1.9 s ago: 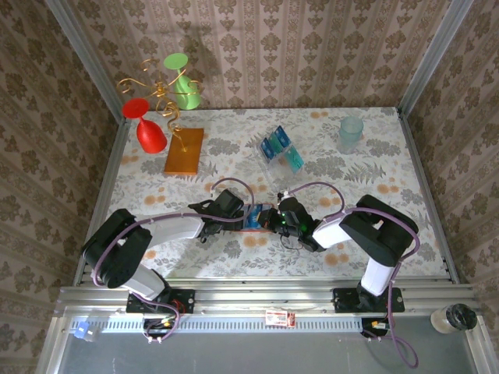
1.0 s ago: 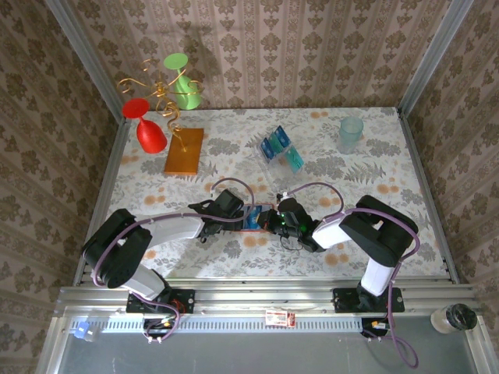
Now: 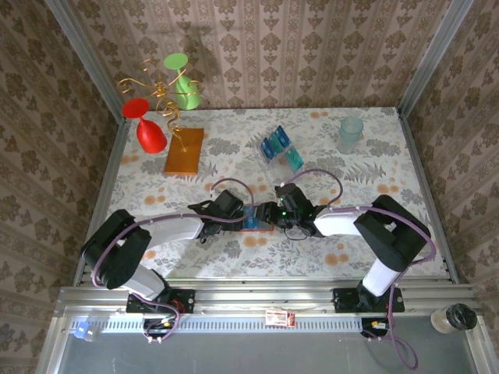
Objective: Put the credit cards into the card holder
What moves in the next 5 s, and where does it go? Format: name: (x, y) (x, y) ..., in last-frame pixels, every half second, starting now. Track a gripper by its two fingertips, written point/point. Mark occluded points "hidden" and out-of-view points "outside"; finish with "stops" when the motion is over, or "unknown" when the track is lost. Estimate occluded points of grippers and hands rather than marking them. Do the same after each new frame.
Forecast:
blue credit card: (250, 217) (249, 217) (248, 217) (245, 217) (243, 217) (242, 217) stops
robot's left gripper: (208, 215)/(235, 217) (203, 212)/(230, 213) (196, 217)/(223, 217) (198, 215)/(225, 216) (197, 215)/(224, 217) (191, 215)/(218, 216) (193, 216)/(220, 217) (195, 214)/(222, 215) stops
robot's right gripper: (257, 213)/(265, 216) (258, 209)/(260, 209) (254, 216)/(256, 217) (246, 216)/(248, 216) (245, 212)/(248, 212) (249, 213)/(250, 213) (249, 216)/(250, 216) (243, 215)/(243, 215) (245, 212)/(246, 212) (249, 215)/(249, 215) (246, 216)/(246, 216)

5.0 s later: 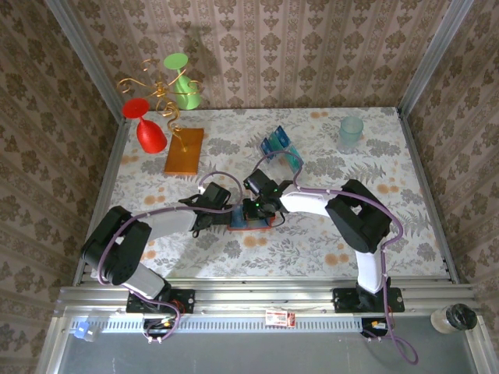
robot's left gripper: (198, 212)/(224, 213) (196, 214)/(223, 214) (194, 216)/(220, 216) (195, 217)/(221, 217) (195, 217)/(222, 217) (196, 210)/(223, 209) (209, 204)/(234, 201) (219, 205)/(243, 202) (221, 205)/(245, 201) (226, 205)/(248, 200) (236, 198)/(256, 190)
robot's right gripper: (246, 216)/(246, 216) (247, 207)/(247, 207) (249, 213)/(249, 213) (248, 219)/(248, 219) (245, 219)/(245, 219) (257, 201)/(268, 201) (269, 210)/(272, 210) stops

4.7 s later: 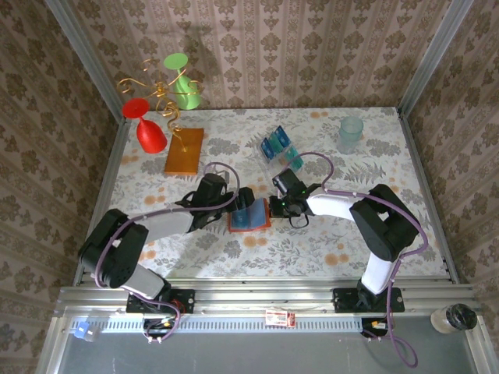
robot's left gripper: (229, 201)/(251, 195) (241, 194)/(259, 187) (251, 198)/(269, 191) (253, 201)/(272, 194) (247, 187)/(270, 182) (204, 178)/(226, 168) (212, 201)/(237, 195) (223, 210)/(248, 210) (224, 210)/(250, 211) (224, 211)/(250, 214) (225, 207)/(251, 214)
robot's right gripper: (272, 211)/(272, 211) (272, 211)/(272, 211) (270, 209)/(275, 210) (290, 202)/(296, 204) (279, 203)/(285, 204) (238, 210)/(243, 209) (259, 215)/(264, 214) (262, 217)/(266, 217) (262, 217)/(266, 217) (271, 200)/(280, 201) (270, 206)/(279, 206)

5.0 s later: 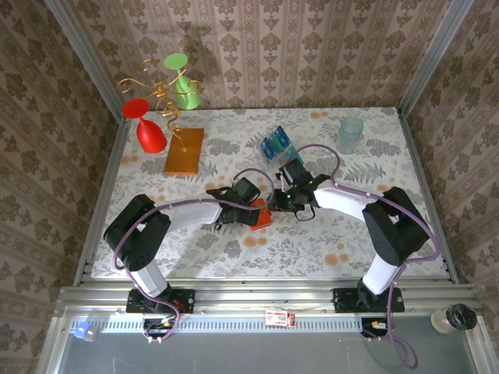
robot's right gripper: (270, 206)/(278, 206) (266, 206)/(273, 206) (269, 208)/(273, 207) (269, 207)/(274, 207) (270, 206)/(272, 206) (269, 206)/(269, 206) (264, 206)/(264, 206) stops

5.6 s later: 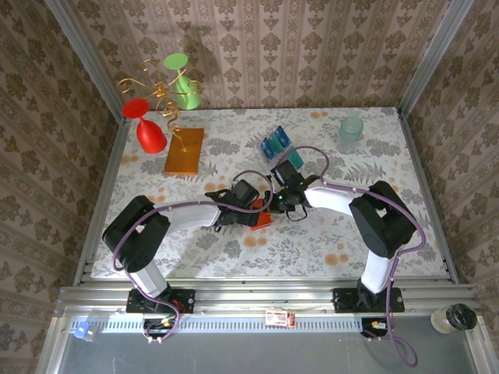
robot's left gripper: (226, 208)/(251, 214) (226, 208)/(251, 214) (226, 207)/(251, 214) (221, 205)/(246, 207) (224, 204)/(249, 209) (225, 203)/(250, 208) (225, 202)/(250, 207) (216, 182)/(243, 185) (159, 173)/(189, 172) (142, 187)/(170, 185) (135, 179)/(163, 177)
robot's right gripper: (265, 208)/(265, 208) (264, 210)/(264, 210) (264, 211)/(264, 211) (263, 210)/(263, 210) (264, 209)/(264, 209) (266, 207)/(266, 207) (264, 205)/(271, 207) (296, 189)/(313, 195) (344, 179)/(371, 191) (350, 172)/(378, 181) (342, 171)/(370, 175)

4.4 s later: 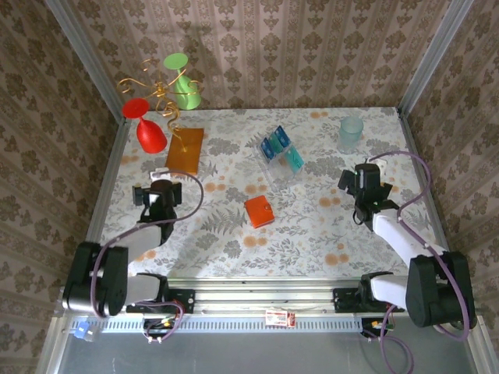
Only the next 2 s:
robot's left gripper: (141, 186)/(169, 184) (134, 181)/(162, 178) (141, 177)/(169, 175) (150, 176)/(177, 176) (152, 175)/(179, 175)
robot's right gripper: (351, 175)/(378, 184) (343, 174)/(371, 178) (337, 174)/(364, 177) stops

